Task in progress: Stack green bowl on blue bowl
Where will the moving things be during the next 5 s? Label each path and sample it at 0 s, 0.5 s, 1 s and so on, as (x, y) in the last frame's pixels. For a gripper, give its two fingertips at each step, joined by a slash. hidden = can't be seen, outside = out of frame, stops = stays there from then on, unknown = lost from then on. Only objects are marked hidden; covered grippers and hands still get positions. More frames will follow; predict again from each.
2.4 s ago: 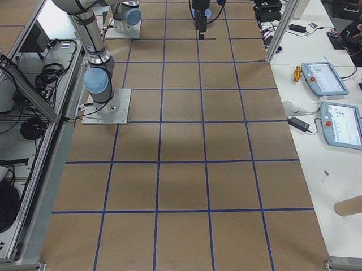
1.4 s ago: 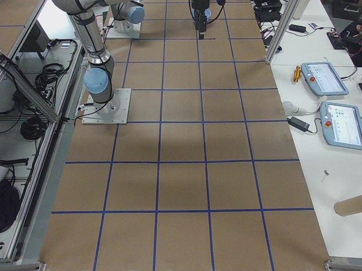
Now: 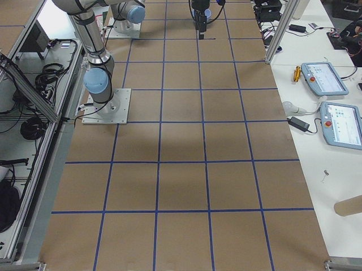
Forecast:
robot's left gripper: outside outside outside outside outside outside outside outside outside outside (200, 4)/(199, 5)

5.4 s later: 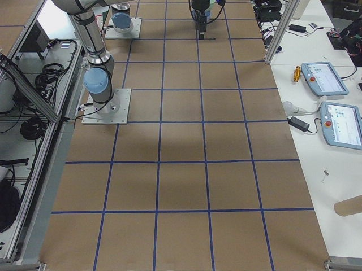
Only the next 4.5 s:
green bowl: (209, 2) (208, 5) (207, 8) (206, 12) stops
robot's left gripper: (197, 8)/(197, 9) (196, 11)/(196, 11) (195, 13)/(194, 14) (198, 8)/(193, 14) (199, 1)/(196, 9) outside/(199, 2) outside outside stops

